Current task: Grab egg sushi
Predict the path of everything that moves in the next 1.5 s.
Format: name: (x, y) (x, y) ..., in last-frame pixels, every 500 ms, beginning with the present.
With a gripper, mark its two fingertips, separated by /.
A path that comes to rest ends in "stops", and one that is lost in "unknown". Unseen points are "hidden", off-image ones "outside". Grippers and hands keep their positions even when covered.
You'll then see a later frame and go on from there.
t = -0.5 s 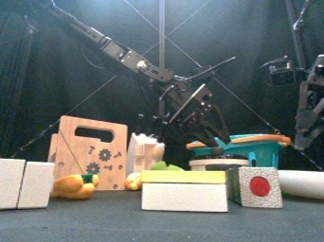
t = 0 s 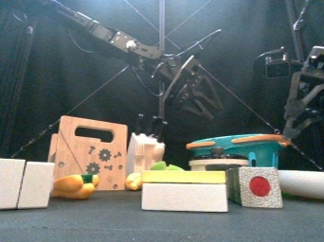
left gripper: (222, 109)/(212, 119) (192, 82)/(185, 94) (154, 91)/(152, 106) (126, 86)/(130, 102)
right gripper: (287, 119)/(285, 138) (241, 84)/(237, 110) (226, 100)/(213, 130) (191, 177)/(188, 171)

